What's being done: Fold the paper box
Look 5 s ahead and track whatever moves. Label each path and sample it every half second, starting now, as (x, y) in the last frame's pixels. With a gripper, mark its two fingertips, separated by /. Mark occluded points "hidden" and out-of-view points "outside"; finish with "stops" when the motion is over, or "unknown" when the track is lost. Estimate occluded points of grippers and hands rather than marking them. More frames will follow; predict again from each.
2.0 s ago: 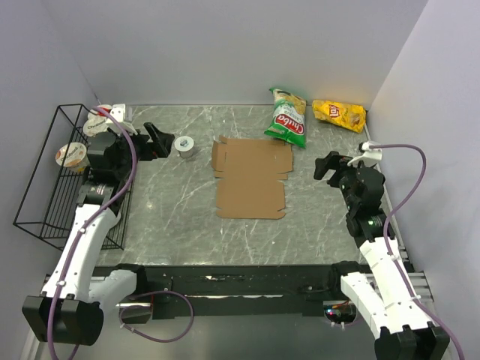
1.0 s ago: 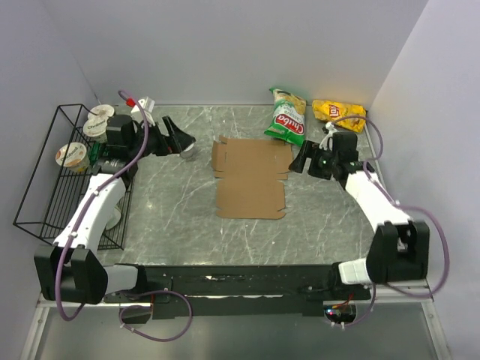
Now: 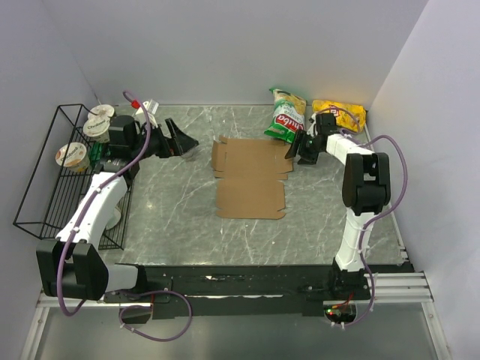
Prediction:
brown cardboard box blank: (251, 177) (251, 177) (249, 180) (254, 180) (259, 176) (259, 178) (258, 180) (255, 188) (250, 201) (248, 208) (247, 208)
robot's left gripper: (180, 144)/(197, 142) (181, 146)/(197, 144) (182, 148)/(198, 145) (180, 146)/(196, 143) (183, 149)/(198, 147) (203, 158)/(215, 157) (213, 158)/(215, 158) (209, 164)/(209, 164) (210, 174)/(210, 174) stops
robot's right gripper: (286, 157)/(298, 162) (280, 158)/(291, 162) (282, 162)/(282, 162) (293, 160)/(293, 160) (300, 160)/(300, 160) (298, 164)/(298, 164) (297, 166)/(297, 166) (296, 180)/(299, 179) (295, 164)/(316, 158) (255, 167)/(265, 151) (256, 180)/(263, 168)

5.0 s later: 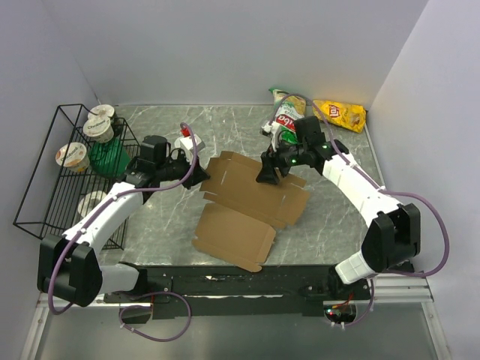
brown cardboard box blank: (247, 208) (247, 208) (246, 207) (244, 207) (242, 214) (238, 218) (233, 222) stops
robot's left gripper: (209, 176)/(209, 176) (209, 176)/(209, 176) (208, 175)/(208, 175) (208, 175)/(208, 175) (198, 167)/(214, 180) (183, 181)/(204, 183) (181, 204)/(199, 202) (191, 202)/(204, 202) (200, 202)/(211, 203) (207, 202)/(215, 203) (213, 205)/(220, 206)
robot's right gripper: (256, 180)/(263, 168) (260, 173)/(267, 162) (262, 170)/(265, 165) (264, 168)/(264, 168) (262, 179)/(262, 179) (255, 183)/(255, 183) (249, 187)/(249, 187) (248, 188)/(248, 188) (247, 188)/(247, 188) (247, 190)/(247, 190) (246, 192)/(246, 192)

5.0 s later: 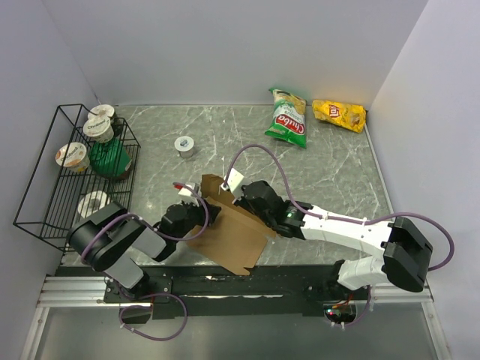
robot's left gripper: (214, 205)/(220, 206) (199, 198)/(211, 200) (190, 178)/(205, 179) (203, 176)/(216, 176) (212, 182)/(221, 182) (216, 182)/(222, 180) (215, 181)/(224, 179) (190, 199)/(203, 196) (195, 210)/(204, 207) (206, 200)/(213, 199) (216, 201)/(221, 201)

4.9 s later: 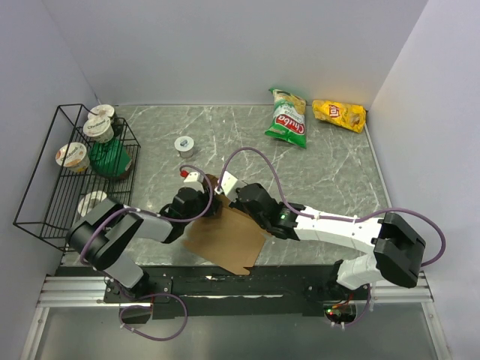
robot's left gripper: (216, 201)/(221, 201) (204, 195)/(221, 196) (180, 185)/(198, 183) (191, 180)/(208, 178) (199, 178)/(215, 179) (202, 181)/(214, 182) (197, 182)/(212, 183) (183, 179)/(198, 175) (192, 171)/(202, 169) (178, 170)/(192, 164) (191, 183)/(204, 179)

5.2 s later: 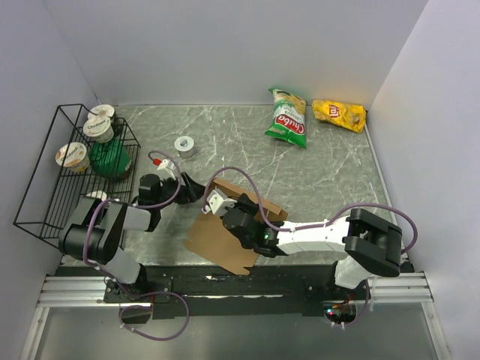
robot's left gripper: (196, 190)/(208, 189) (199, 186)/(213, 189) (197, 186)/(212, 191) (200, 191)/(214, 196) (203, 194)/(216, 199) (208, 187)/(220, 194) (215, 185)/(223, 191) (220, 184)/(224, 187) (221, 183)/(223, 184) stops

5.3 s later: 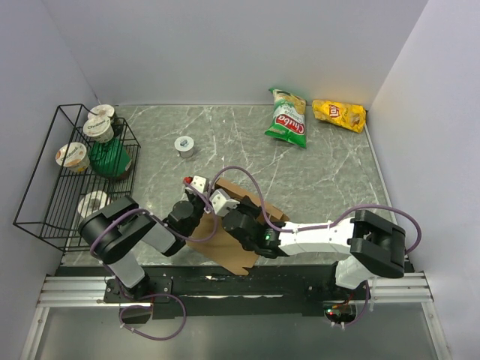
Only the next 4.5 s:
robot's left gripper: (208, 183)/(219, 186) (197, 186)/(218, 192) (205, 185)/(222, 191) (209, 185)/(221, 190) (214, 188)/(215, 189) (208, 188)/(215, 189) (194, 189)/(215, 192) (197, 193)/(217, 197) (203, 190)/(217, 194) (213, 192)/(216, 193)

